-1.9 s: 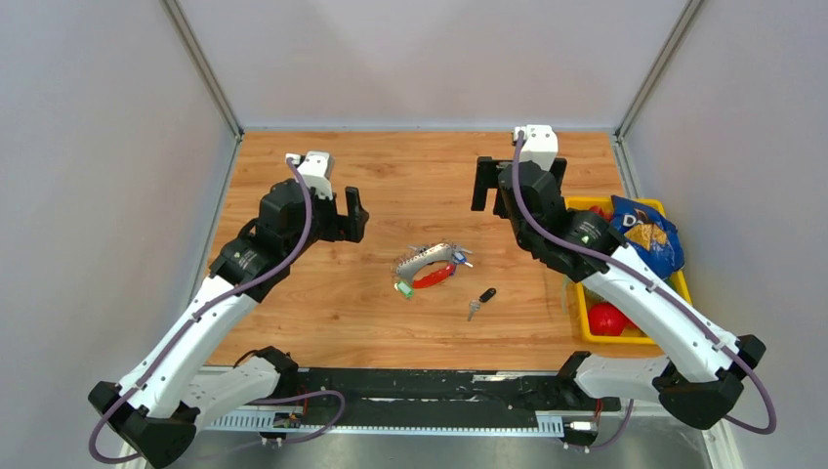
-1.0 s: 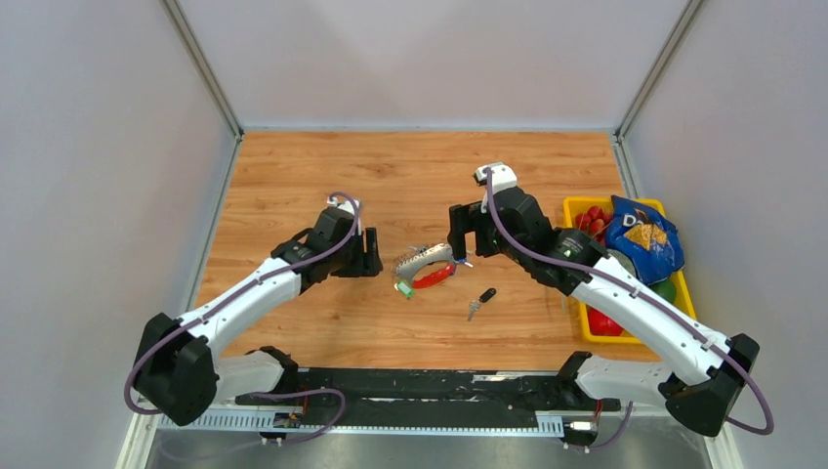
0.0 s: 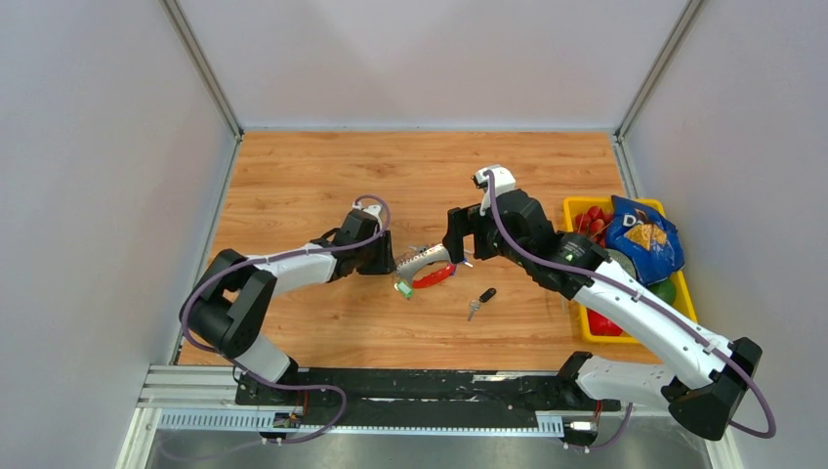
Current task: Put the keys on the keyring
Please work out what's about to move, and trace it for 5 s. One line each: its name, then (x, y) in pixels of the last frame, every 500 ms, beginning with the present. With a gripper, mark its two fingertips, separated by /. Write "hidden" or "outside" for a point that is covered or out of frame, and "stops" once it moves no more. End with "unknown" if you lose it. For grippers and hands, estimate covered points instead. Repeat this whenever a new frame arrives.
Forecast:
metal keyring holder with red handle and tagged keys: (428, 267) (428, 267) (419, 261) (409, 257) (407, 259) (408, 272) (407, 288) (406, 297) (404, 302) (401, 308) (401, 312)
robot's left gripper: (383, 268)/(395, 267) (393, 267)/(396, 267) (393, 263)/(393, 263) (396, 239)/(396, 239) (398, 233)/(398, 233) (403, 246)/(403, 246) (407, 263)/(407, 263) (407, 272)/(407, 272) (407, 276)/(407, 276) (406, 282)/(406, 282) (405, 285)/(405, 285)
robot's right gripper: (445, 241)/(483, 228) (440, 246)/(477, 233) (439, 246)/(475, 233) (442, 244)/(478, 229) (432, 260)/(461, 236) (427, 264)/(445, 239) (420, 274)/(427, 248) (414, 279)/(418, 257) (413, 288)/(416, 261) (410, 302)/(410, 273) (405, 302)/(404, 287)

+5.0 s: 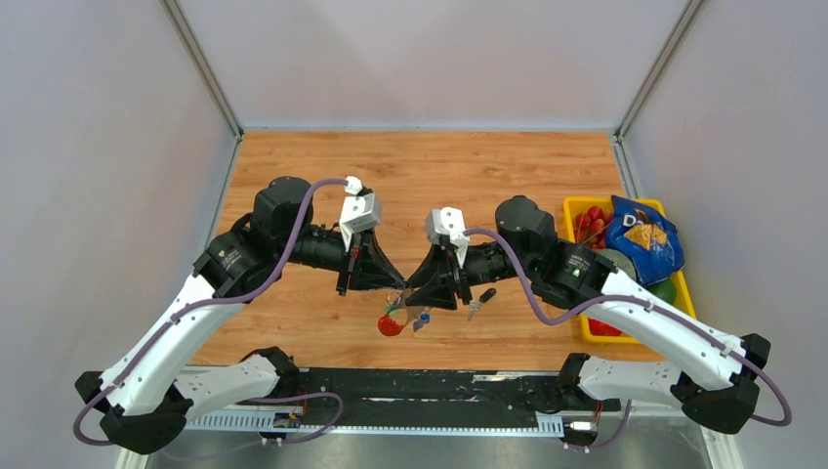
metal keyring holder with red handle and tagged keys: (401, 312) (395, 324) (395, 329) (403, 328) (402, 335) (401, 337) (398, 335) (394, 334) (393, 335) (394, 334) (398, 316)
robot's left gripper: (405, 285)/(405, 285) (401, 290)/(401, 290) (401, 279)/(400, 299) (399, 278)/(394, 308) (402, 279)/(397, 304) (399, 284)/(395, 306) (399, 290)/(395, 306) (398, 295)/(395, 308) (396, 304)/(395, 307) (396, 306)/(396, 306) (401, 290)/(401, 290)
robot's right gripper: (405, 301)/(404, 288) (402, 299)/(402, 299) (403, 304)/(403, 304) (414, 304)/(414, 304) (412, 313)/(412, 313) (409, 314)/(409, 314) (407, 313)/(407, 313) (404, 311)/(404, 311) (402, 311)/(402, 311) (402, 311)/(402, 311) (417, 312)/(416, 289)

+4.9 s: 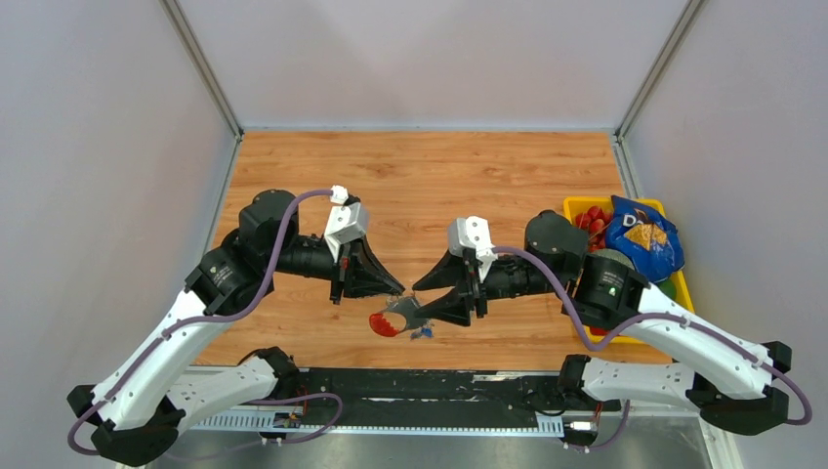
metal keyring holder with red handle and tagged keys: (399, 316) (396, 315) (395, 314) (393, 316) (392, 320) (400, 306) (403, 287) (407, 270) (411, 267) (406, 263) (405, 259)
robot's left gripper: (401, 291)/(401, 291) (398, 286)/(398, 286) (395, 288)/(395, 288) (391, 292)/(391, 292) (390, 295)/(390, 295) (388, 266)/(390, 298) (399, 252)/(401, 283) (403, 249)/(404, 278) (404, 241)/(405, 270) (406, 238)/(407, 268) (389, 229)/(392, 268)
robot's right gripper: (414, 312)/(413, 290) (414, 299)/(417, 280) (402, 291)/(404, 279) (397, 294)/(397, 290) (396, 293)/(396, 293) (405, 279)/(405, 279) (407, 259)/(407, 259) (415, 243)/(415, 243) (407, 224)/(407, 224) (406, 227)/(406, 227) (418, 226)/(418, 226)

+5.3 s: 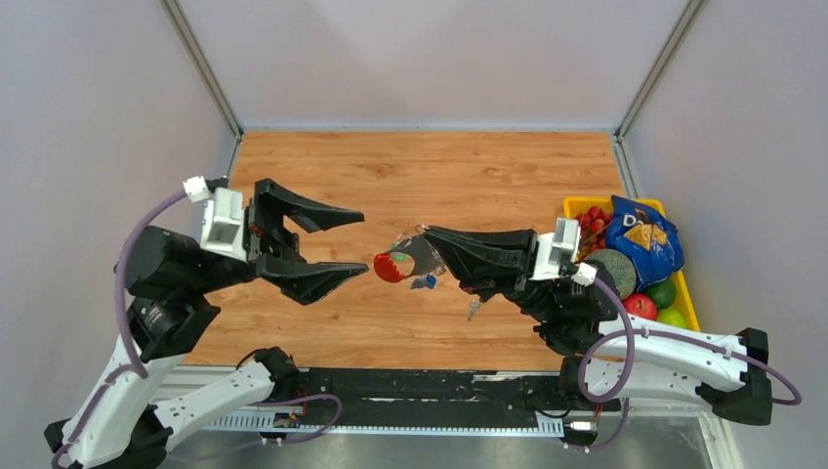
metal keyring holder with red handle and tagged keys: (409, 259) (426, 289) (420, 284) (412, 271) (406, 270) (407, 271) (407, 272) (408, 273) (406, 271) (405, 269) (401, 266)
robot's left gripper: (364, 214)/(370, 261) (382, 191)/(388, 240) (401, 194)/(400, 241) (403, 201)/(400, 240) (404, 207)/(401, 237) (408, 210)/(405, 234) (409, 218)/(406, 234) (406, 226)/(406, 226) (410, 212)/(406, 240) (402, 212)/(397, 251) (395, 207)/(392, 244)
robot's right gripper: (427, 231)/(427, 231) (440, 259)/(440, 259) (439, 248)/(439, 248) (427, 234)/(427, 234) (421, 231)/(421, 231) (420, 229)/(420, 229) (415, 223)/(415, 223) (417, 222)/(417, 222) (413, 224)/(413, 224) stops

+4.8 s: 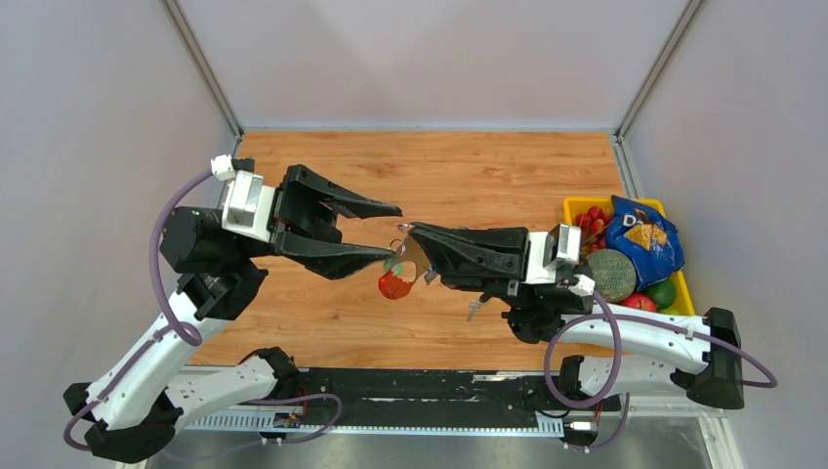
metal keyring holder with red handle and tagged keys: (404, 266) (397, 268) (396, 266) (396, 270) (398, 273) (400, 270) (402, 267) (403, 266) (406, 276) (407, 294) (398, 303)
robot's left gripper: (398, 210)/(393, 250) (397, 211)/(396, 230) (402, 216)/(401, 225) (402, 217)/(401, 229) (403, 220)/(403, 231) (405, 230)/(405, 230) (418, 227)/(418, 227) (415, 229)/(415, 229) (400, 249)/(400, 249) (399, 270)/(399, 270) (396, 277)/(396, 277)
robot's right gripper: (413, 225)/(413, 225) (409, 230)/(409, 230) (410, 231)/(410, 231) (410, 231)/(410, 231) (411, 231)/(411, 231) (412, 229)/(412, 229) (429, 228)/(438, 201) (431, 233)/(445, 210) (428, 269)/(434, 250) (416, 274)/(418, 263) (408, 282)/(408, 274)

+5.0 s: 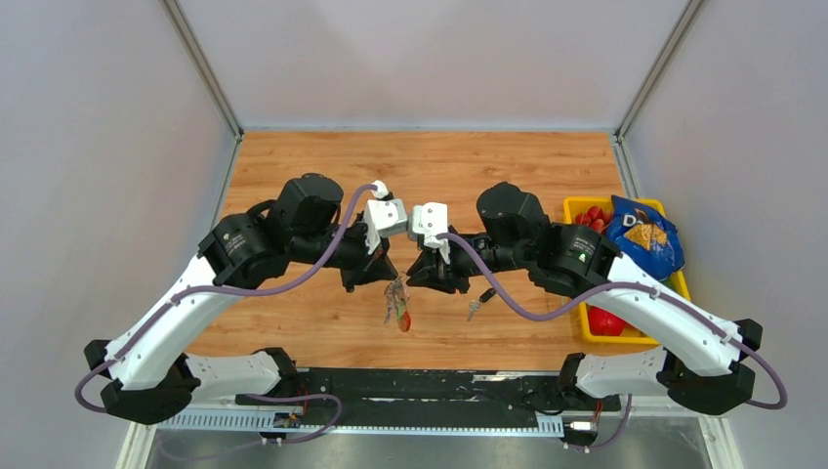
metal keyring holder with red handle and tagged keys: (397, 303) (400, 308) (400, 311) (401, 314) (400, 308) (395, 306) (397, 303) (407, 299) (420, 297) (428, 291) (408, 291)
robot's left gripper: (396, 277)/(396, 277) (395, 280)/(395, 280) (395, 280)/(395, 280) (392, 283)/(392, 283) (395, 283)/(395, 283) (392, 285)/(392, 285) (391, 286)/(391, 286) (384, 265)/(386, 292) (390, 252)/(393, 282) (401, 244)/(403, 271) (421, 250)/(421, 260)
robot's right gripper: (408, 282)/(408, 275) (401, 284)/(400, 279) (399, 283)/(399, 283) (412, 272)/(412, 272) (407, 291)/(407, 269) (396, 285)/(396, 271) (394, 282)/(394, 282) (411, 261)/(411, 261) (425, 261)/(425, 261) (429, 261)/(429, 261) (421, 259)/(421, 259)

